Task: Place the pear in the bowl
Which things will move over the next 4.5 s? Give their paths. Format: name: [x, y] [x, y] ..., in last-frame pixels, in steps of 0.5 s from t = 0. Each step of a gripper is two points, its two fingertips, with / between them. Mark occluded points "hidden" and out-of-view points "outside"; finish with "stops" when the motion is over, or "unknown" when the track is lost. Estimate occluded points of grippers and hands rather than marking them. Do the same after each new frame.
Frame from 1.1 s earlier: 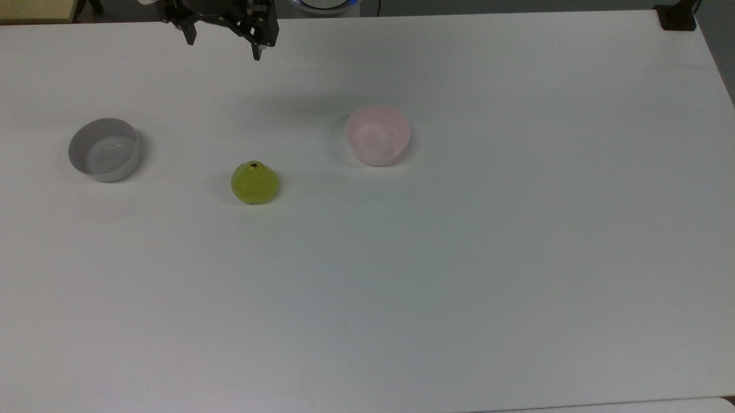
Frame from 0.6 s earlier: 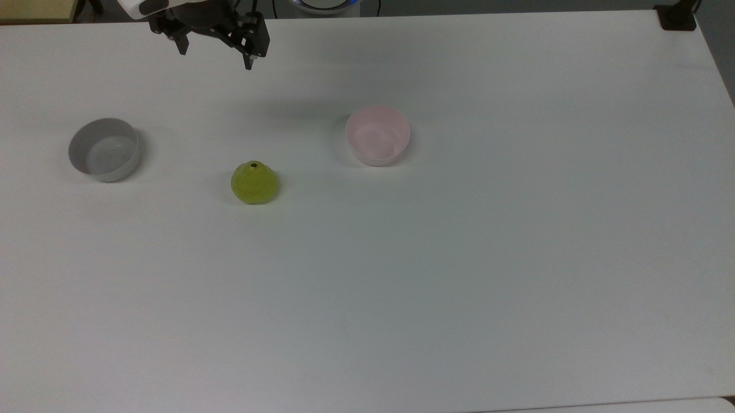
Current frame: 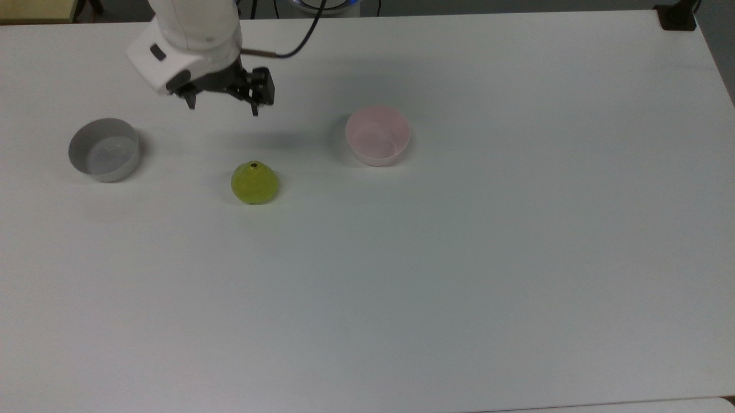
green pear: [255, 182] [255, 182] [255, 183] [252, 178] [266, 153] [356, 122] [398, 118] [385, 135] [379, 131] [379, 131]
gripper: [197, 104]/[253, 110] [215, 163]/[268, 166] [231, 180]/[281, 180] [229, 180]/[269, 180] [234, 149]/[279, 149] [354, 117]/[395, 108] [389, 119]/[426, 108] [376, 138]/[411, 128] [368, 142]/[412, 129] [354, 128]/[404, 119]

